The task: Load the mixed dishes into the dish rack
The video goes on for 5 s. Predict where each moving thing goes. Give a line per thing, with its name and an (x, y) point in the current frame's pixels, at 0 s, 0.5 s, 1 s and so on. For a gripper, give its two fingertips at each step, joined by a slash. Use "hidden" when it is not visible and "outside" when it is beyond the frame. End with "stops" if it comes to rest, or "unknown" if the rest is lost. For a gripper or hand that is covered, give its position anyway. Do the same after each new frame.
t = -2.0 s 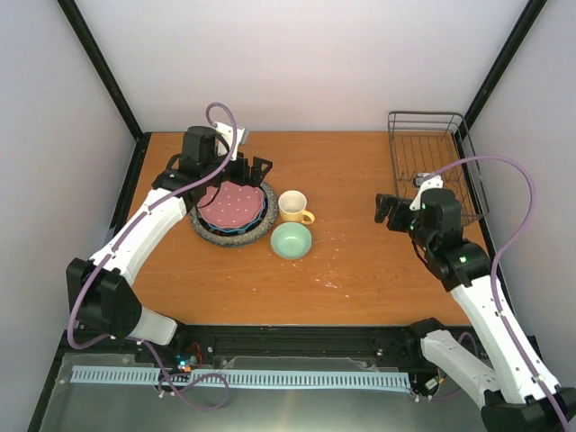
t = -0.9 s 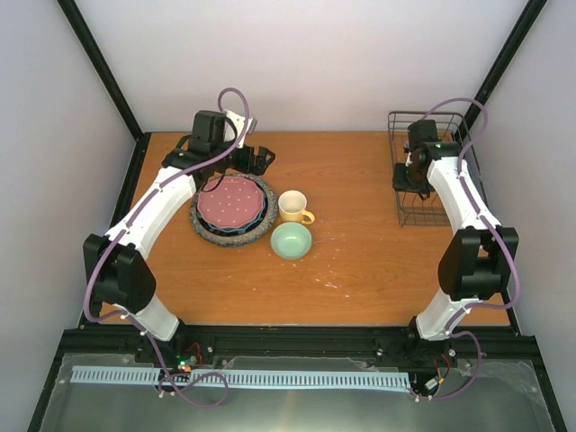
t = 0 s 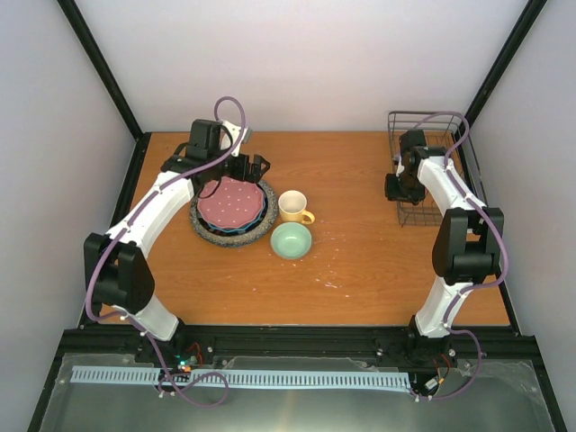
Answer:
wire dish rack: (435, 170) (424, 174) (389, 179) (382, 186) (365, 192) stops
robot's left gripper: (240, 158)/(268, 165) (238, 161)/(266, 168) (239, 162)/(266, 170) (239, 163)/(266, 171) (237, 168)/(264, 175) (234, 171)/(261, 179) (233, 171)/(260, 179) (233, 171)/(260, 179) (232, 170)/(260, 178) (228, 170)/(257, 177) (226, 173)/(255, 179)
robot's right gripper: (390, 199)/(401, 200) (368, 209)/(376, 209) (357, 234)/(361, 234) (352, 227)/(353, 227) (327, 237)/(327, 237) (320, 236)/(320, 237) (313, 234)/(320, 235) (313, 223)/(326, 224) (358, 193)/(364, 194) (358, 173)/(358, 173) (338, 183)/(338, 183)

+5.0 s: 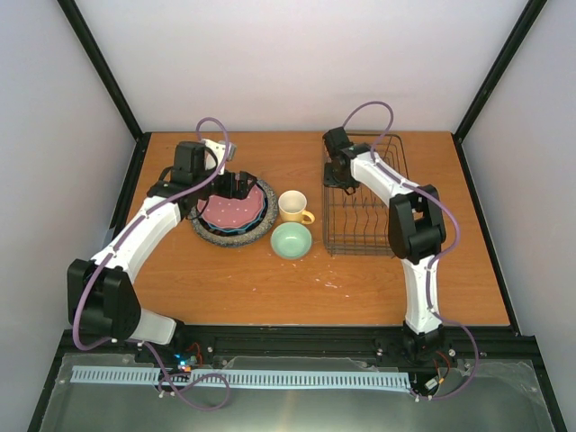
yellow mug: (293, 207) (293, 207) (293, 207) (292, 207) (292, 207) (292, 207) (293, 207) (294, 210) (292, 204) (278, 151) (274, 152)
mint green bowl: (291, 240) (291, 240) (291, 240) (291, 240) (291, 240) (291, 240) (290, 241) (286, 246) (280, 251) stops
robot's left gripper: (226, 174)/(255, 179) (226, 176)/(254, 182) (224, 176)/(253, 183) (237, 189)/(257, 194) (259, 192)/(276, 200) (264, 196)/(280, 204) (273, 200)/(286, 207) (284, 200)/(285, 201) (281, 199)/(282, 199) (259, 128)/(261, 129) (250, 147)/(251, 148)
robot's right gripper: (337, 183)/(338, 183) (323, 183)/(324, 183) (317, 184)/(322, 184) (342, 179)/(358, 180) (360, 174)/(369, 175) (360, 174)/(367, 175) (360, 174)/(367, 175) (360, 174)/(367, 175) (359, 174)/(366, 175) (345, 152)/(353, 154) (314, 148)/(312, 156)

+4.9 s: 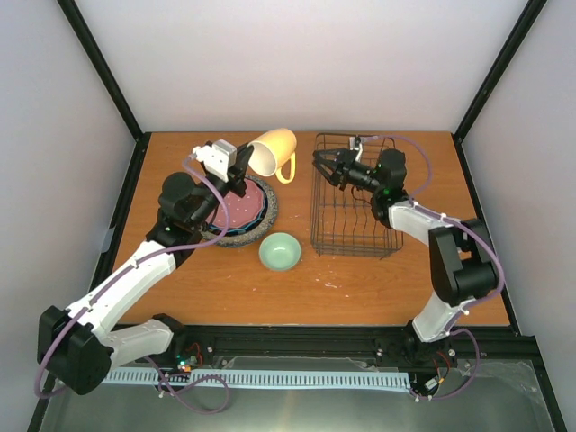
yellow mug: (274, 153) (275, 147) (275, 141) (269, 134) (269, 136) (276, 139) (277, 138) (297, 129) (333, 123) (349, 177) (348, 160)
robot's left gripper: (249, 144)/(251, 145) (249, 139)/(251, 140) (251, 135)/(252, 136) (244, 129)/(246, 130) (245, 129)/(247, 130) (252, 133)/(254, 134) (253, 128)/(259, 132) (219, 115)/(260, 130) (171, 119)/(216, 123) (177, 135)/(219, 137) (181, 141)/(221, 143)
robot's right gripper: (313, 154)/(313, 161) (293, 155)/(288, 163) (291, 158)/(286, 166) (292, 160)/(287, 168) (294, 158)/(288, 166) (293, 153)/(288, 159) (293, 154)/(291, 156) (312, 145)/(310, 147) (351, 132)/(354, 133) (361, 192)/(364, 191) (356, 175)/(360, 174)

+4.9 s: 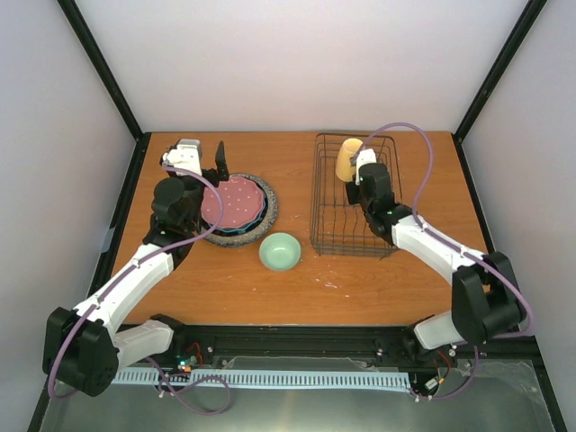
yellow mug: (349, 160) (338, 162) (330, 162) (332, 163) (334, 163) (336, 166) stops
robot's left gripper: (180, 141)/(221, 142) (180, 142)/(220, 143) (177, 143)/(217, 143) (175, 144)/(215, 144) (175, 144)/(215, 144) (174, 144)/(214, 144) (215, 144)/(247, 159) (241, 195)/(253, 205) (251, 230)/(262, 240) (254, 247)/(263, 254) (262, 251)/(267, 255)
robot's right gripper: (358, 173)/(362, 172) (345, 172)/(349, 171) (336, 171)/(339, 170) (339, 166)/(342, 165) (341, 173)/(344, 172) (341, 175)/(348, 173) (344, 163)/(360, 159) (366, 128)/(387, 126) (367, 139)/(387, 138) (375, 140)/(396, 139) (378, 139)/(400, 139)

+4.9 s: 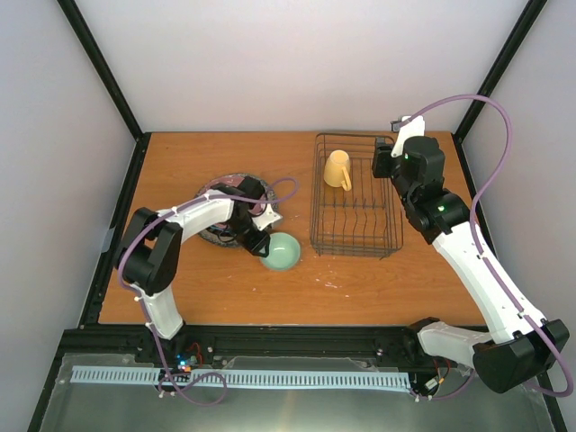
mint green bowl: (280, 251) (276, 257) (278, 216) (286, 191) (295, 175) (298, 166) (297, 167) (297, 167) (298, 165) stops
robot's left gripper: (260, 251)/(267, 256) (264, 249)/(266, 250) (262, 202)/(263, 204) (280, 181)/(280, 183) (294, 147)/(293, 149) (295, 151)/(294, 153) (295, 151)/(294, 153) (295, 151)/(294, 152) stops
robot's right gripper: (378, 139)/(400, 139) (378, 140)/(400, 139) (366, 141)/(389, 140) (347, 151)/(355, 153) (339, 165)/(338, 167) (320, 167)/(318, 172) (314, 167)/(311, 172) (314, 168)/(312, 173) (319, 165)/(316, 169) (316, 167)/(312, 171) (313, 165)/(310, 169)

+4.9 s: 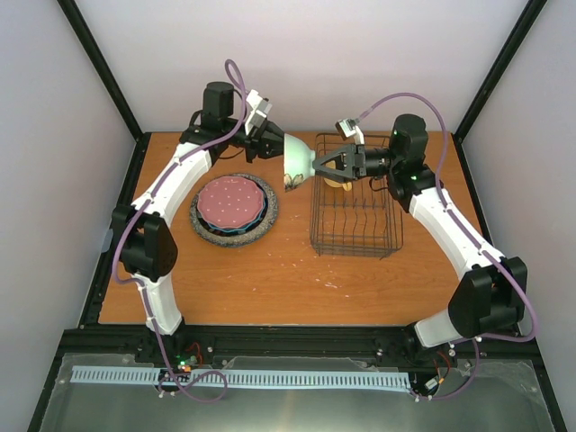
mint green bowl: (297, 162) (296, 162) (296, 161) (295, 161) (302, 162) (309, 162) (317, 163) (333, 165) (347, 163) (365, 160) (377, 161)
robot's left gripper: (296, 147)/(295, 149) (297, 148)/(296, 149) (297, 149)/(296, 150) (302, 149)/(300, 152) (307, 150)/(305, 153) (315, 139)/(309, 149) (319, 138)/(312, 148) (320, 138)/(313, 148) (304, 131)/(298, 140) (274, 123)/(272, 132) (246, 126)/(259, 134)
robot's right gripper: (313, 165)/(310, 170) (310, 163)/(308, 167) (310, 163)/(308, 167) (309, 163)/(307, 167) (316, 161)/(315, 165) (322, 162)/(322, 167) (328, 162)/(329, 169) (344, 168)/(346, 176) (357, 163)/(362, 171) (373, 161)/(384, 169) (383, 158)/(396, 165)

